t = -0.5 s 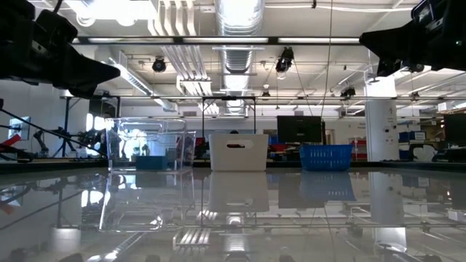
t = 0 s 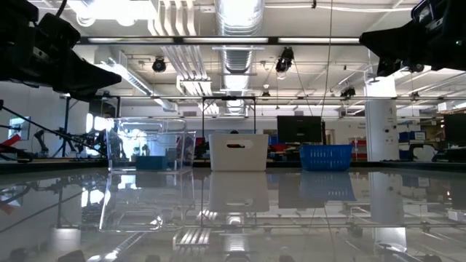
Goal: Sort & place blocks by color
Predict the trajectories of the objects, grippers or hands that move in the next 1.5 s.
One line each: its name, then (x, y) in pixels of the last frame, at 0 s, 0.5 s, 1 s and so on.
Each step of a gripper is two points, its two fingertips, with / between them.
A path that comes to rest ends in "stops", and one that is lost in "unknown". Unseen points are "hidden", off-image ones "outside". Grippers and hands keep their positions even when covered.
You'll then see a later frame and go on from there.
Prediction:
robot's left gripper: (118, 85)/(118, 85) (118, 91)/(118, 91) (118, 96)/(118, 96) (118, 98)/(118, 98)

